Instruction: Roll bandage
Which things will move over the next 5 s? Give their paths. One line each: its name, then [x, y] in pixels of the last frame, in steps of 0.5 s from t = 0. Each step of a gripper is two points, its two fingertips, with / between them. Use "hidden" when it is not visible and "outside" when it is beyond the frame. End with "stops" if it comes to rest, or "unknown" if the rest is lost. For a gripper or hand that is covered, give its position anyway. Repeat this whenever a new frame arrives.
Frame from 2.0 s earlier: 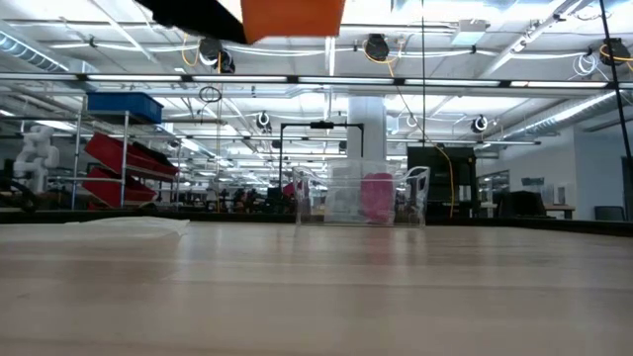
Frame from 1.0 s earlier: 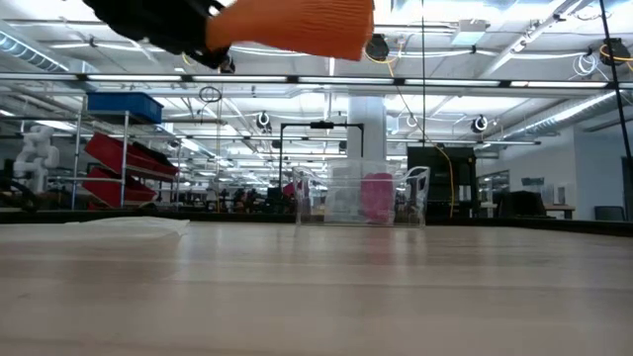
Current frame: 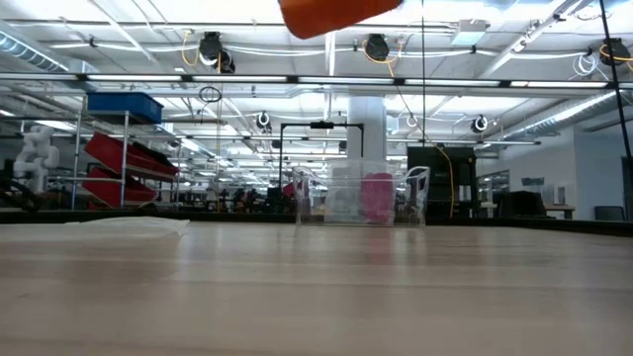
orange bandage roll: [336, 5] hidden hidden hidden hidden hidden hidden [334, 2] [346, 4] [340, 10] [312, 20]
robot's left gripper: outside outside outside [276, 31]/[276, 31] outside [283, 36]/[258, 8] outside [332, 3]/outside [335, 21]/[333, 17] [329, 22]/[329, 22] [287, 46]/[287, 46]

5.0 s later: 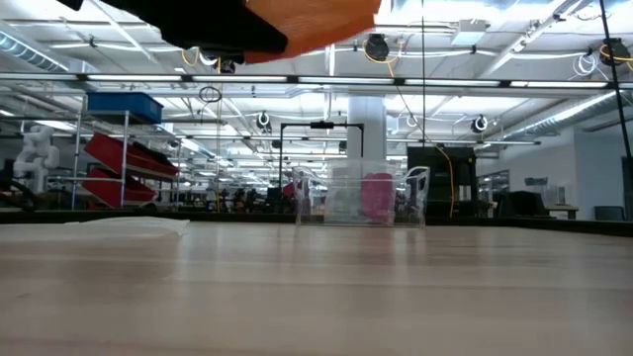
orange bandage roll: [312, 20] hidden hidden [318, 2] hidden hidden hidden hidden hidden hidden hidden
robot's left gripper: [287, 46]/[287, 46] outside outside outside outside outside outside [315, 8]/outside outside outside outside

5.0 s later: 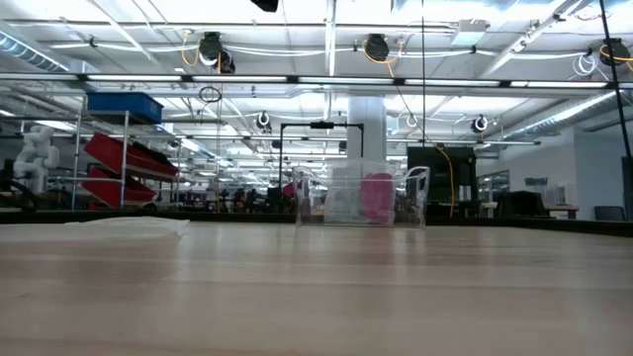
orange bandage roll: hidden hidden hidden [312, 2] hidden hidden hidden [321, 37] [337, 115] [341, 181] [341, 205]
robot's left gripper: outside outside [320, 5]/outside [322, 6]/outside outside outside outside [300, 9]/[299, 7] [270, 129]/[268, 128] [295, 108]/[294, 107] [300, 109]/[300, 108]
robot's right gripper: outside outside outside outside outside outside outside outside [361, 126]/[361, 126] [350, 140]/[350, 140] [349, 183]/[350, 182]

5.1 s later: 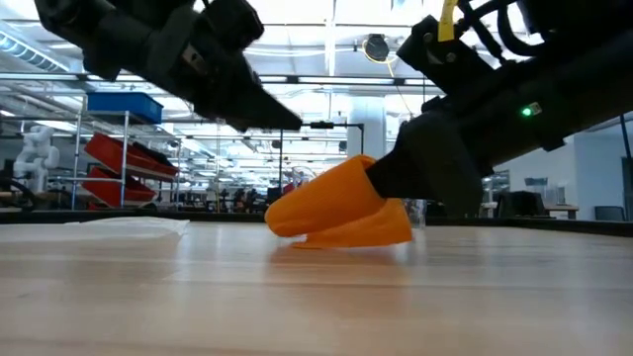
orange bandage roll: [340, 208] [348, 189] [335, 198] [294, 195] [291, 206] [295, 210] [297, 211] [298, 213] [297, 216] [288, 223] [286, 222]
robot's left gripper: [300, 123]/[299, 122] [306, 157]/[306, 157] [305, 155]/[305, 155] [270, 113]/[269, 112] [283, 142]/[282, 142] [286, 174]/[285, 174] [288, 186]/[287, 186] [287, 192]/[286, 192] [286, 202]/[285, 203] [285, 198]/[284, 198] [263, 198]/[261, 198]
robot's right gripper: [349, 185]/[352, 183] [359, 164]/[371, 160] [347, 176]/[351, 177] [309, 167]/[309, 167] [312, 197]/[313, 198] [316, 205]/[318, 207] [319, 204]/[327, 218] [329, 200]/[337, 217] [339, 188]/[350, 213] [331, 134]/[341, 156] [293, 142]/[302, 161]

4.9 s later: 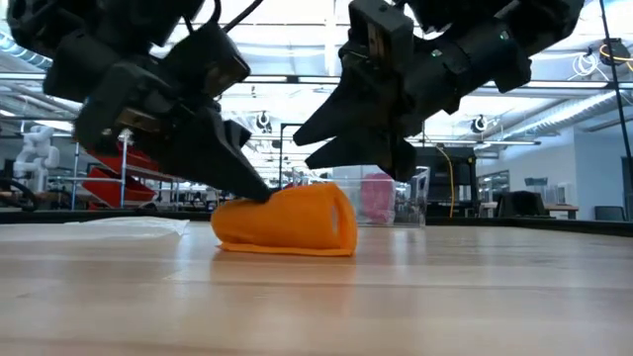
orange bandage roll: [287, 222] [284, 223] [280, 224] [272, 223] [259, 222] [255, 221] [250, 222] [242, 224] stops
robot's left gripper: [269, 197]/[267, 197] [236, 200]/[233, 200] [243, 146]/[239, 145] [255, 143]/[254, 143] [247, 141]/[245, 140] [232, 174]/[229, 174] [218, 191]/[215, 191] [217, 192]/[214, 192] [238, 138]/[236, 137] [220, 60]/[218, 59] [189, 61]/[188, 60]
robot's right gripper: [297, 141]/[306, 160] [290, 128]/[299, 150] [278, 183]/[290, 199] [266, 184]/[278, 204] [246, 195]/[259, 211] [225, 113]/[227, 148] [248, 165]/[261, 176] [228, 171]/[238, 178] [221, 100]/[228, 111] [216, 128]/[225, 136] [178, 153]/[192, 159]

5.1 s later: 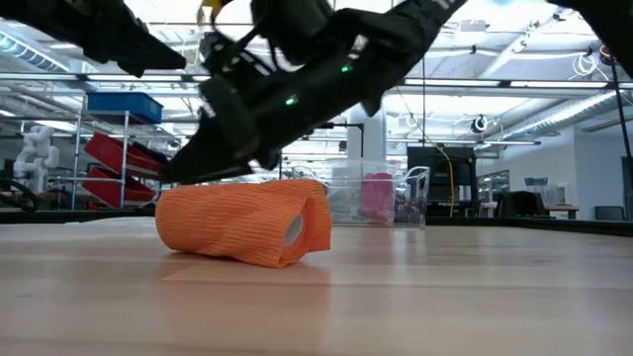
orange bandage roll: [244, 222] [226, 211] [228, 206] [247, 222] stops
clear plastic bag: [97, 228] [97, 229] [91, 229] [203, 216] [247, 185] [290, 154] [334, 124] [336, 55] [323, 86] [288, 95] [299, 101]
robot's left gripper: [186, 64]/[185, 63] [177, 82]/[176, 81] [174, 88]/[173, 87] [164, 100]/[163, 100] [154, 94]/[154, 94] [197, 113]/[197, 113] [230, 144]/[230, 143] [234, 142]/[233, 142] [257, 102]/[257, 102] [241, 145]/[238, 143] [239, 160]/[238, 160]
robot's right gripper: [166, 172]/[182, 174] [122, 230]/[142, 226] [158, 238]/[159, 237] [231, 185]/[231, 185] [290, 162]/[290, 162] [355, 102]/[355, 102] [372, 71]/[372, 71] outside [346, 31]/[346, 31] [318, 36]/[318, 36] [344, 49]/[344, 49]

